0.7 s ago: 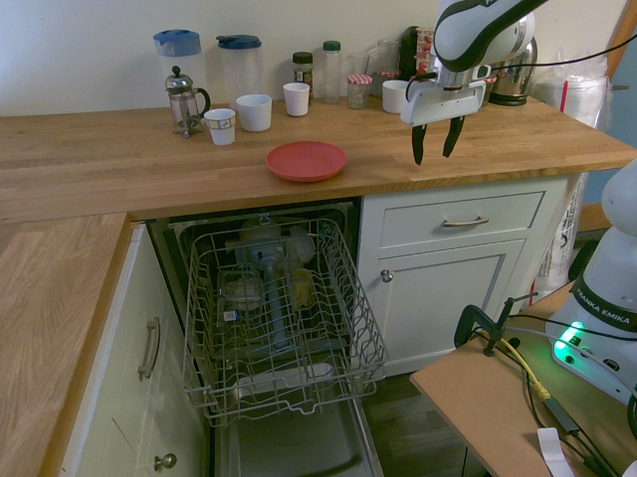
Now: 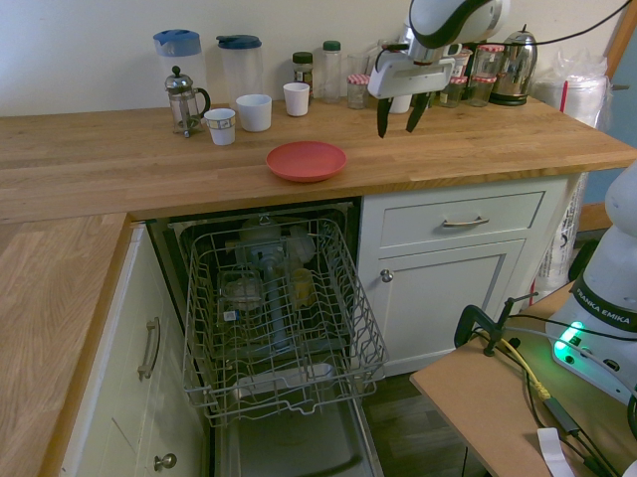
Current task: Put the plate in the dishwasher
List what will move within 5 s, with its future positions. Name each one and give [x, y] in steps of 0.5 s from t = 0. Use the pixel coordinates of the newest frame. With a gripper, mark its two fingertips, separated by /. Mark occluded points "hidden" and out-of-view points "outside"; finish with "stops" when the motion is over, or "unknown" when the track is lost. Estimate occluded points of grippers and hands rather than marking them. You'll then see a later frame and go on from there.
red plate: [306, 161] [306, 161] [306, 161] [306, 161] [306, 161] [306, 160] [306, 160] [306, 156] [296, 133] [292, 139] [292, 163]
robot gripper: [381, 137]/[409, 131] [336, 140]/[363, 138] [326, 144]/[351, 144] [324, 148]/[348, 149] [322, 153]/[345, 155] [327, 151]/[343, 152] [331, 150]/[341, 149] [334, 145]/[338, 143] [322, 112]/[326, 110] [313, 107]/[316, 105] [305, 125]/[308, 122]

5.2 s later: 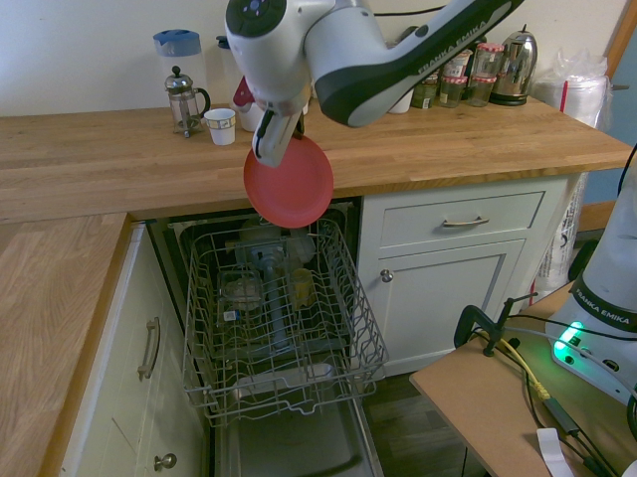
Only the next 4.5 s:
red plate: [289, 181] [274, 239] [264, 273] [256, 296] [251, 308] [254, 319] [255, 325] [256, 327] [255, 330] [254, 332]
robot gripper: [298, 139]/[301, 136] [271, 204]/[274, 201] [255, 243]/[258, 240] [245, 268]/[248, 265] [240, 283]/[243, 280] [243, 295]/[246, 292] [244, 301]/[247, 297] [243, 308]/[246, 292] [235, 312]/[240, 284] [228, 310]/[235, 280]

